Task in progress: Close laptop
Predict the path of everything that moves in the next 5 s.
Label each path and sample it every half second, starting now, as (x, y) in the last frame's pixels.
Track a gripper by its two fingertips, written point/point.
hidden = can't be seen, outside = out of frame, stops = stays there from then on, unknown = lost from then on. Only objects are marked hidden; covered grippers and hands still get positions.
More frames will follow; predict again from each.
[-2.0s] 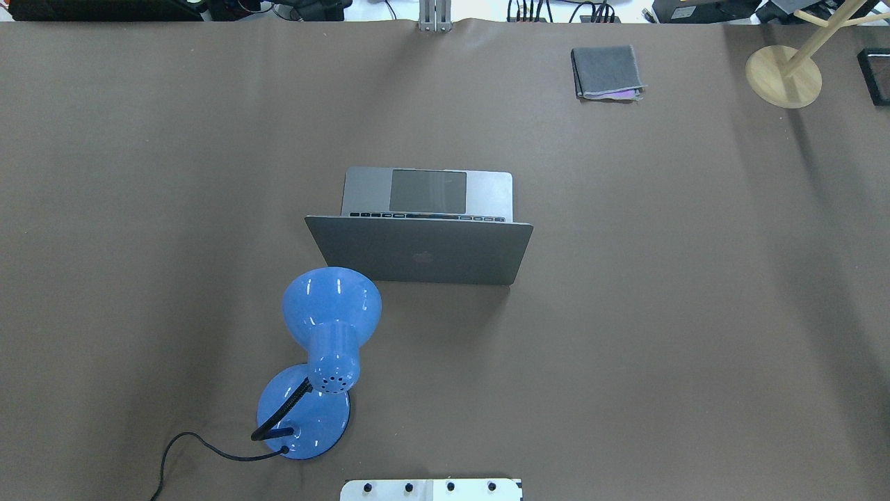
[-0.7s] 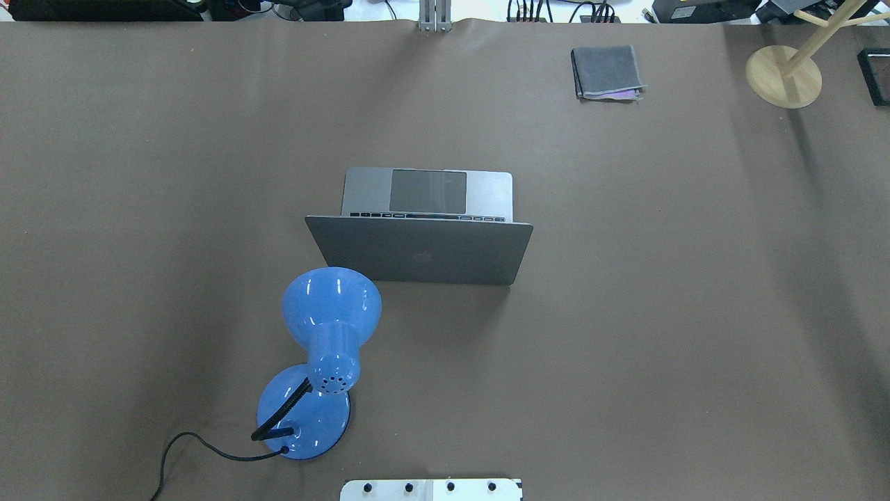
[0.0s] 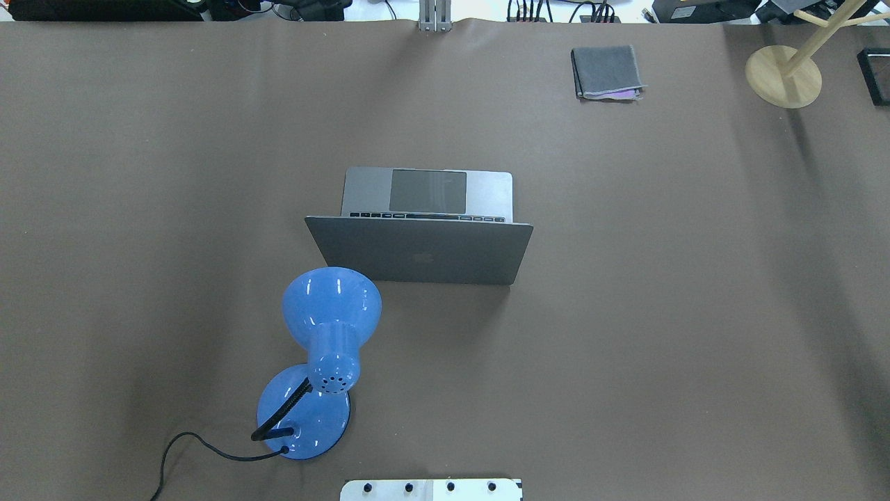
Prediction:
robot's left gripper: outside outside outside (57, 154)/(87, 160) (153, 184)/(187, 186) (212, 215)/(244, 213) (267, 235)/(267, 235) (297, 255)/(297, 255) (320, 256)/(320, 256) (334, 255)/(334, 255) (339, 251)/(339, 251)
robot's right gripper: outside outside (836, 210)/(886, 205) (765, 231)/(817, 237) (698, 267)/(756, 280) (594, 288)/(648, 302) (569, 302)/(571, 302) (537, 293)/(537, 293) (515, 275)/(515, 275) (510, 256)/(510, 256) (504, 241)/(504, 241)

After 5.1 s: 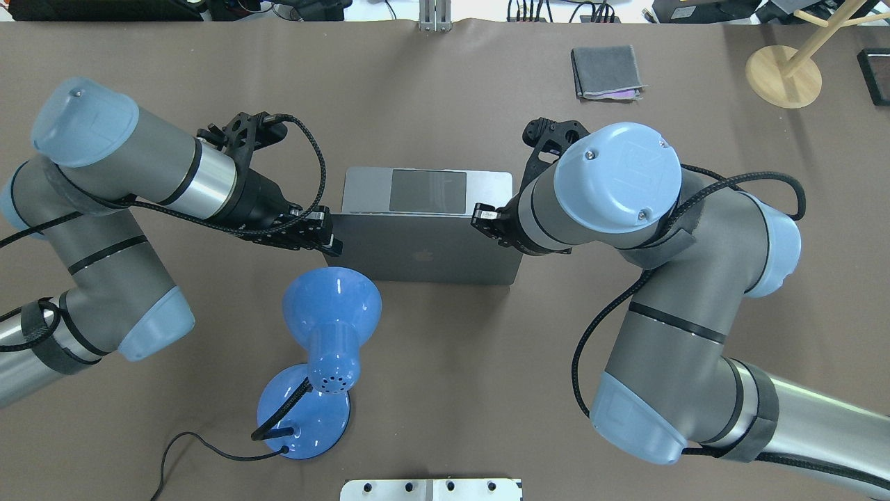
robot's left gripper: (340, 250)/(340, 250) (341, 231)/(341, 231) (343, 211)/(343, 211) (355, 187)/(355, 187) (359, 172)/(359, 172) (358, 169)/(358, 169) (359, 182)/(359, 182) (360, 184)/(360, 184) (361, 177)/(361, 177) (294, 156)/(308, 158) (127, 121)/(179, 137)
robot's right gripper: (505, 238)/(505, 238) (510, 218)/(510, 218) (499, 205)/(499, 205) (501, 197)/(501, 197) (496, 194)/(496, 194) (493, 194)/(493, 194) (494, 196)/(494, 196) (494, 195)/(494, 195) (510, 180)/(510, 180) (567, 158)/(595, 165) (688, 170)/(745, 174)

